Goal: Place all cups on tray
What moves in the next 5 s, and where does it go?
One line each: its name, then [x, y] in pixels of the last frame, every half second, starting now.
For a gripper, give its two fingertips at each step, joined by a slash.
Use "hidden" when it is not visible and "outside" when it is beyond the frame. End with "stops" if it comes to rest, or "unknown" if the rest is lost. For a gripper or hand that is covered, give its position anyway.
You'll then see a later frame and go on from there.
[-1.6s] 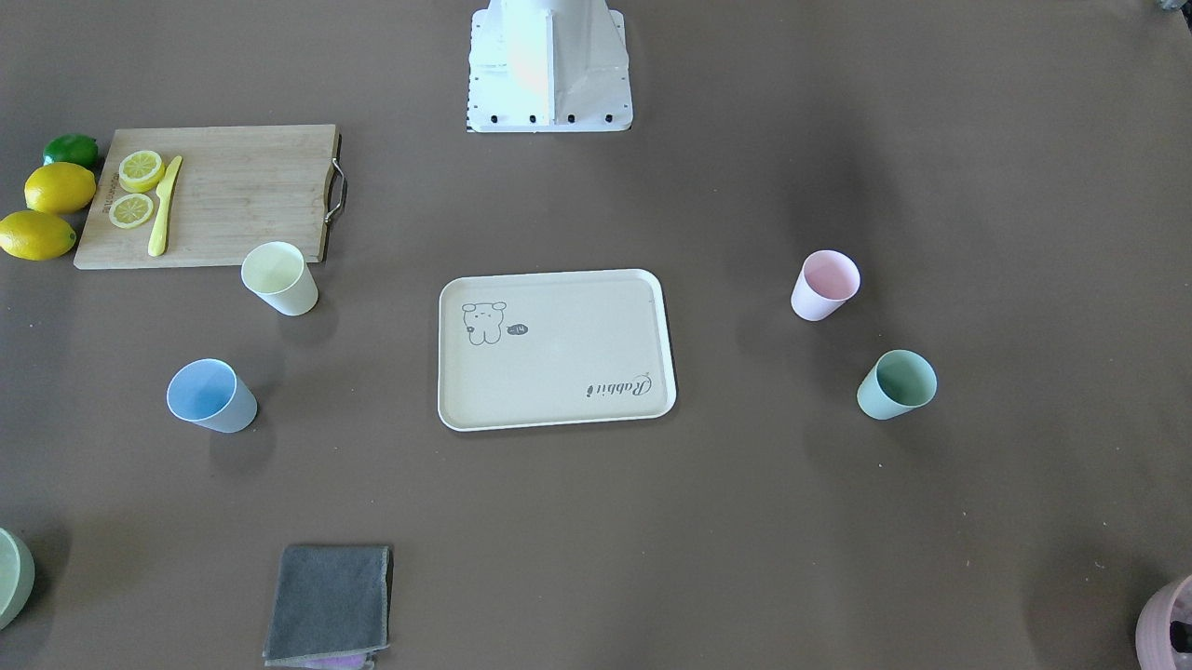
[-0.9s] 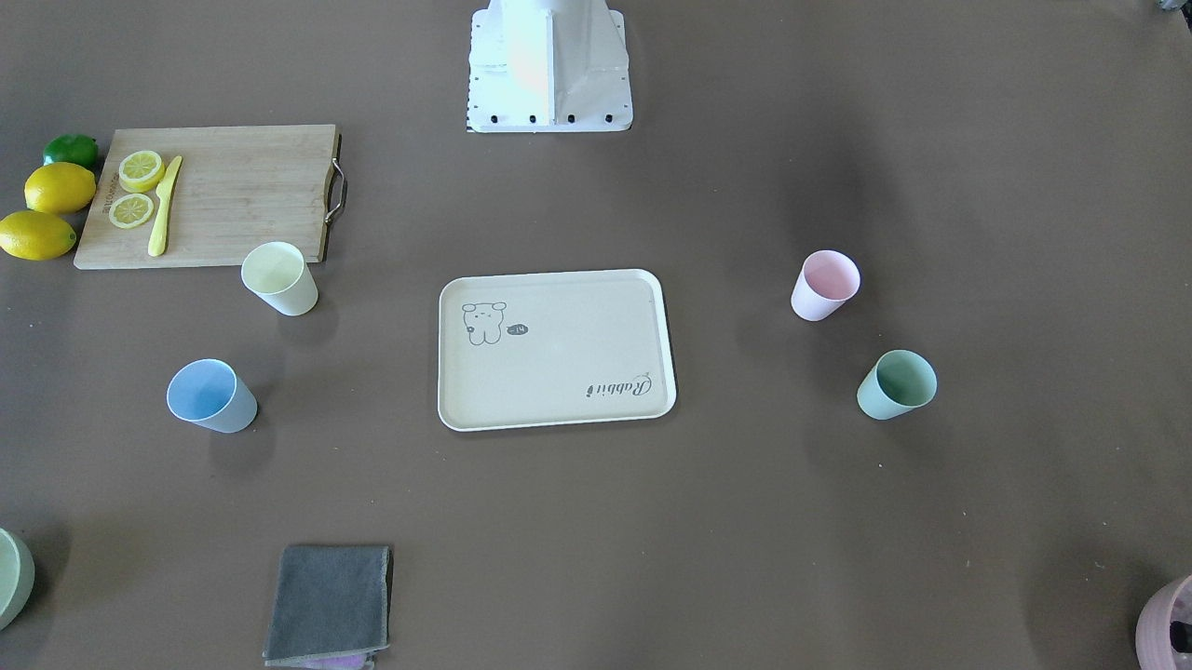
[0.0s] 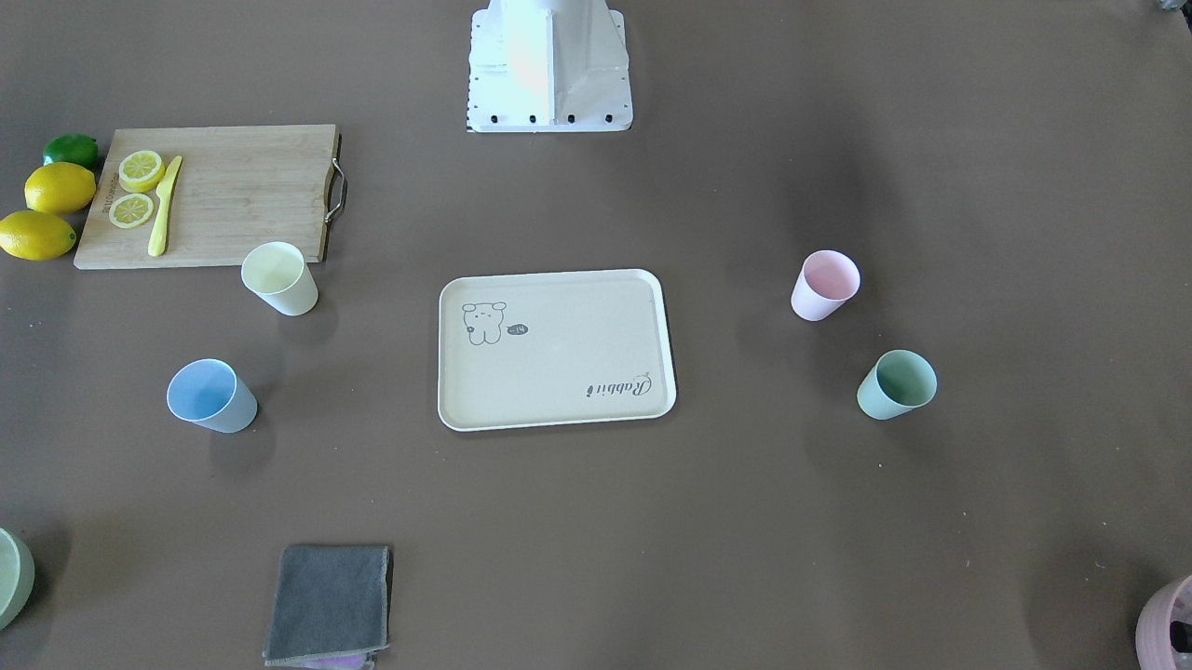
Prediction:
robot's left gripper: outside outside outside outside/[1141, 258] [1105, 259]/[1043, 251] [977, 254]/[916, 249] [904, 264]/[845, 260] [887, 276]/[833, 274] [881, 278]/[830, 277] [863, 280]/[834, 279] [840, 277]/[838, 277]
robot's right gripper: outside outside outside outside outside outside outside outside outside outside [24, 277]/outside

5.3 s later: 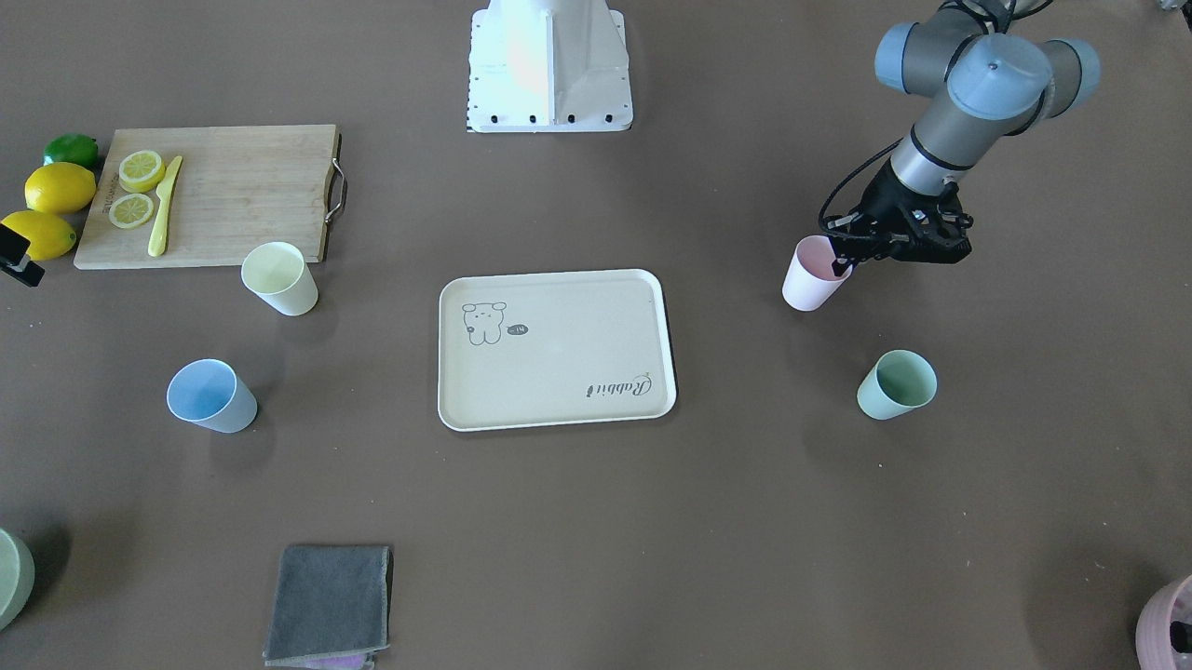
pink cup: [814, 272] [764, 279] [712, 283] [668, 283] [651, 284] [633, 287] [624, 290] stops
pale yellow cup: [279, 277] [279, 277] [279, 277] [279, 277] [279, 277] [279, 277] [279, 277] [280, 276] [283, 271] [283, 264] [315, 261]
robot's left gripper: [841, 273]/[839, 273] [810, 278]/[809, 278] [731, 281]/[729, 281] [693, 275]/[691, 276] [679, 277]/[677, 278] [659, 280]/[657, 280] [643, 284]/[642, 284] [644, 285]/[642, 285] [655, 283]/[628, 285] [670, 272]/[607, 275] [712, 284]/[645, 285]
robot's right gripper: [41, 279]/outside [114, 290]/[43, 287] [227, 291]/[158, 292] [270, 277]/[203, 281] [276, 270]/[210, 273] [282, 267]/[216, 269] [285, 265]/[219, 268] [289, 267]/[232, 270] [277, 278]/[253, 279] [264, 271]/[261, 271] [294, 266]/[291, 266]

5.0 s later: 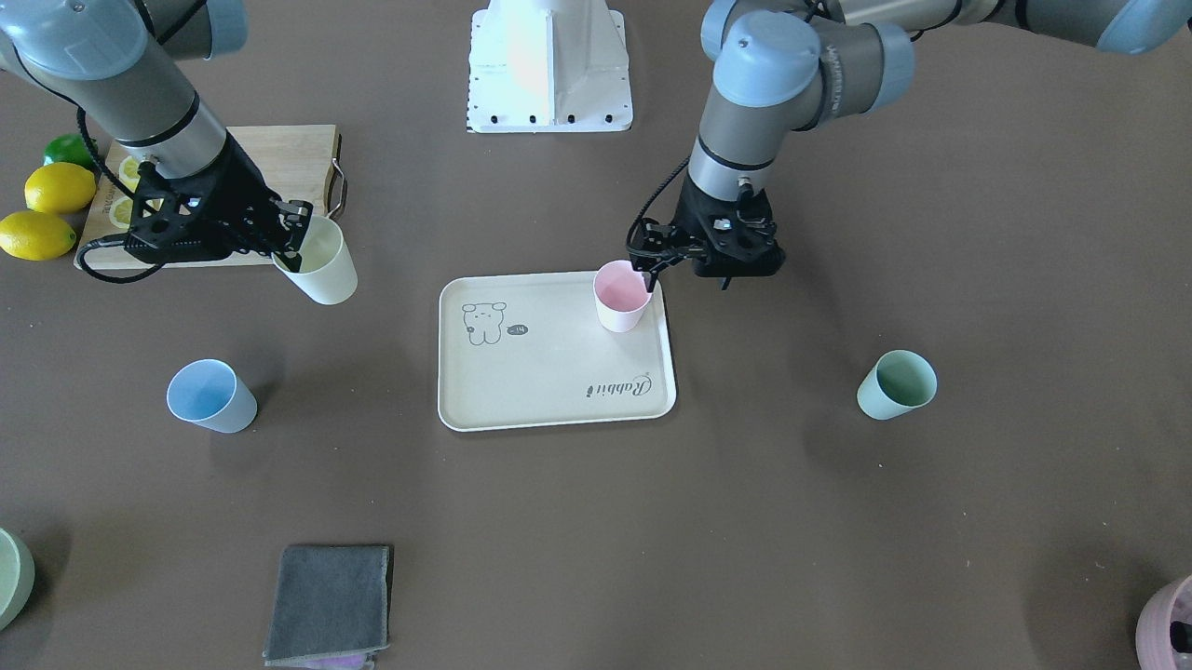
pale yellow cup: [317, 261] [411, 271] [436, 281] [454, 292] [472, 303] [473, 303] [474, 303] [478, 306] stops
green cup: [898, 383] [898, 383] [898, 383] [898, 383] [898, 383] [898, 383] [898, 383] [899, 385] [901, 386] [863, 384] [798, 379]
robot's left gripper: [717, 285]/[650, 286] [870, 329]/[796, 323] [1011, 384]/[933, 374] [1015, 408]/[943, 399] [973, 397]/[904, 390] [959, 392]/[894, 385] [959, 393]/[897, 386] [958, 394]/[901, 388] [957, 395]/[906, 390] [923, 394]/[920, 394] [893, 396]/[890, 396]
robot's right gripper: [297, 266]/[294, 266] [391, 277]/[388, 277] [447, 299]/[444, 299] [453, 302]/[450, 302] [449, 306]/[446, 306] [448, 306]/[445, 306] [450, 305]/[447, 305] [457, 306]/[455, 306] [461, 312]/[458, 312] [461, 319]/[446, 319] [461, 305]/[393, 305]

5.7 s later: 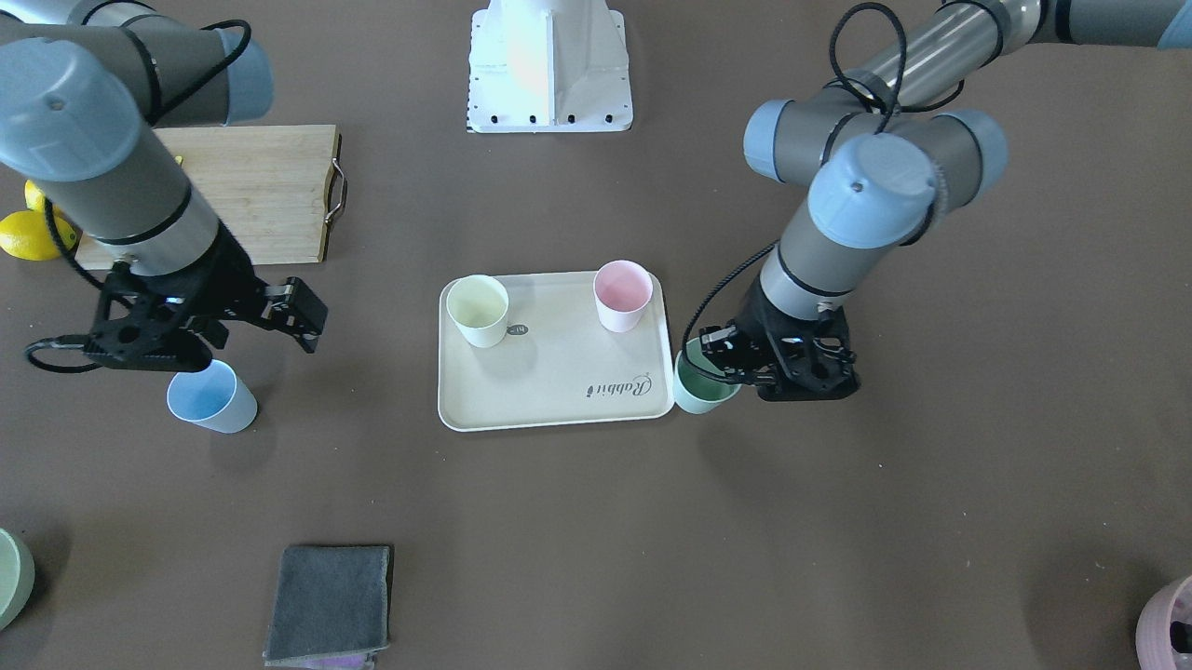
green cup: [708, 372] [663, 367] [622, 363] stops
blue cup: [211, 395] [211, 395] [211, 395] [211, 395] [211, 395] [211, 395] [211, 395] [224, 391] [287, 375] [350, 360] [405, 355]
robot's left gripper: [733, 376]/[731, 376] [663, 365]/[660, 365] [651, 362]/[648, 362] [650, 362]/[647, 362] [656, 363]/[653, 363] [648, 356]/[644, 356] [662, 351]/[620, 352] [675, 346]/[608, 347] [692, 340]/[624, 340] [790, 347]/[718, 342] [937, 341]/[861, 337]
robot's right gripper: [308, 344]/[226, 341] [198, 374]/[110, 377] [179, 404]/[95, 409] [192, 398]/[116, 403] [209, 385]/[135, 389] [213, 384]/[140, 387] [219, 384]/[146, 388] [210, 392]/[182, 393] [205, 378]/[202, 378] [298, 358]/[295, 359] [407, 365]/[404, 365]

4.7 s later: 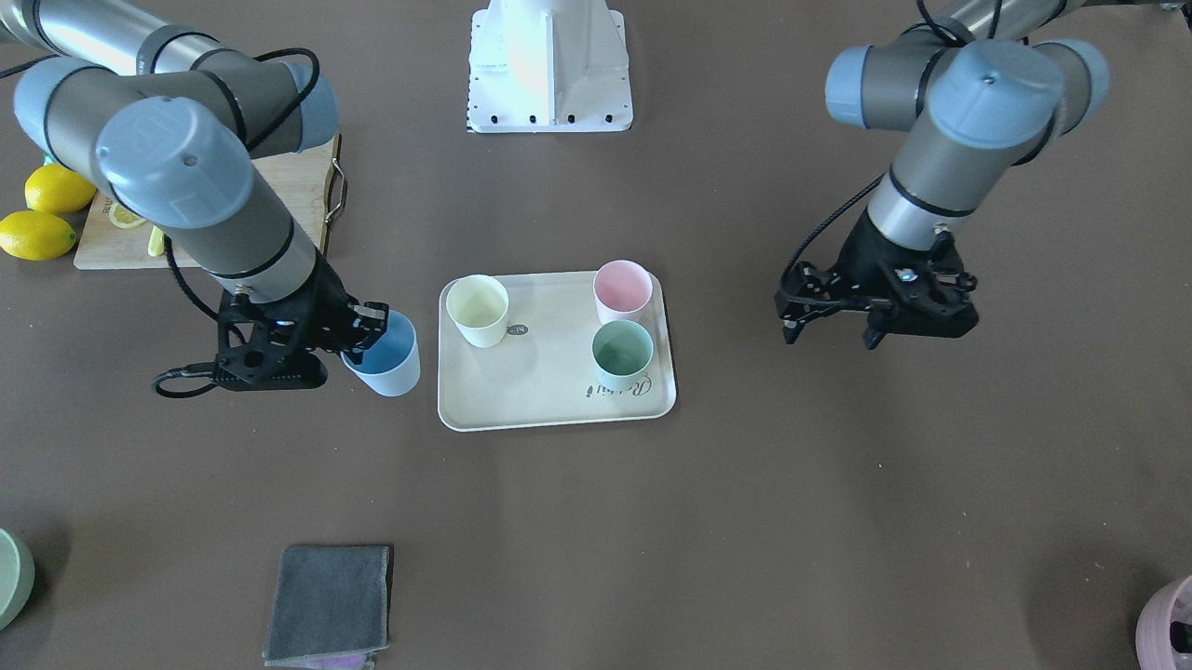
blue cup: [382, 352] [429, 358] [471, 363] stops
robot's left gripper: [862, 344]/[789, 338] [991, 348]/[914, 348] [1047, 358]/[968, 360] [1081, 352]/[1001, 355] [1107, 329]/[1026, 326] outside/[1116, 289] outside outside outside outside outside
robot's right gripper: [358, 357]/[355, 357] [436, 371]/[433, 371] [453, 364]/[450, 364] [487, 367]/[446, 366] [442, 367]/[366, 362] [205, 335]/[118, 341] outside outside stops

